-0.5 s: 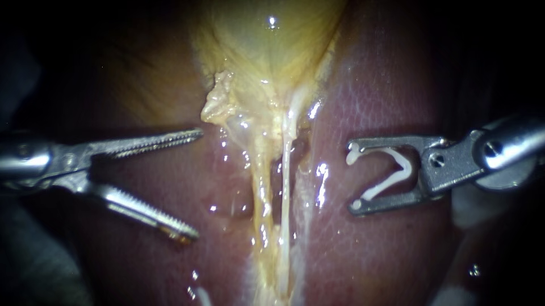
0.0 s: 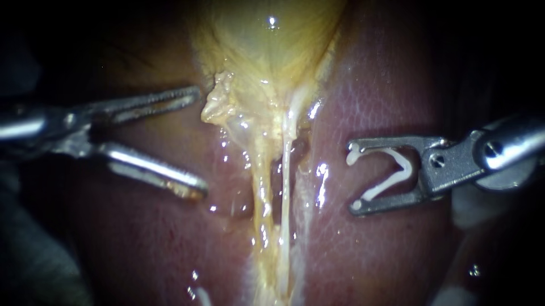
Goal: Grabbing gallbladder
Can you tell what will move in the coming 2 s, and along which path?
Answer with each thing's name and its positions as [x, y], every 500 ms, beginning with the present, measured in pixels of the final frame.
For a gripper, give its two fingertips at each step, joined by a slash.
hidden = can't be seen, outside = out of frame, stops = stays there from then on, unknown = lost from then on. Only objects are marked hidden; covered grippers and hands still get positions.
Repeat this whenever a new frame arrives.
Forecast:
left gripper: [199, 93]/[205, 194] [222, 79]/[232, 139] [237, 92]/[244, 119] [238, 101]/[239, 114] [231, 93]/[230, 105]

